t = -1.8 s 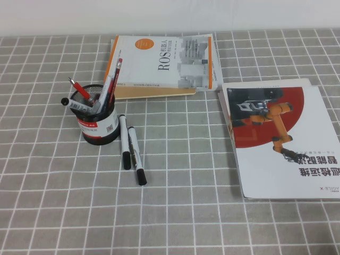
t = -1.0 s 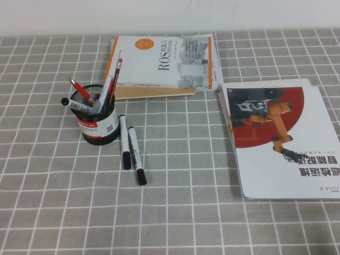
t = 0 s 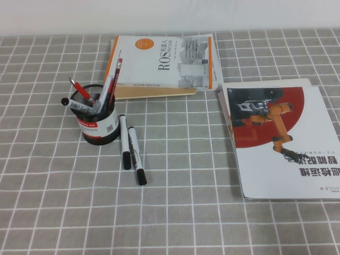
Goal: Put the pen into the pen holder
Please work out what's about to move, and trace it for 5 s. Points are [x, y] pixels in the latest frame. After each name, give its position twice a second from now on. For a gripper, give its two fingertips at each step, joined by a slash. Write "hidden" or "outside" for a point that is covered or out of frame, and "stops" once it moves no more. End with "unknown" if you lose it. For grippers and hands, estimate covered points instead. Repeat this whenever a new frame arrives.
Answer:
white marker with black cap: [137, 156] [137, 156] [137, 156] [137, 156] [137, 156] [137, 156] [137, 156] [139, 157] [148, 161] [158, 133] [148, 58]
white marker with black cap: [125, 142] [125, 142] [125, 142] [125, 142] [125, 142] [125, 142] [125, 142] [112, 142] [102, 142] stops
black mesh pen holder: [96, 115] [96, 115] [96, 115] [96, 115] [96, 115] [96, 115] [96, 115] [90, 114] [86, 114] stops
robot's right gripper: outside outside [323, 184]/[323, 184] [279, 195]/[279, 195] [197, 139]/[197, 139] [141, 143]/[142, 142] [136, 156]/[146, 148] [136, 164]/[146, 157] [143, 170]/[147, 167] [151, 158]/[156, 156] [153, 66]/[159, 65]

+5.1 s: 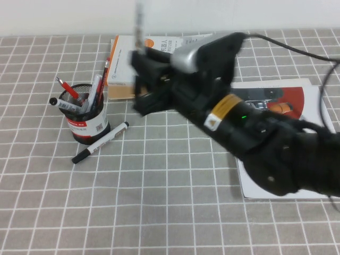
white marker with black cap: [140, 44] [72, 43] [81, 57] [78, 79] [76, 92] stops
robot's right gripper: [131, 57]/[137, 55] [71, 55]/[76, 52] [78, 66]/[87, 62] [78, 54]/[84, 52] [86, 41]/[86, 41] [160, 96]/[160, 96] [271, 141]/[271, 141] outside outside outside outside

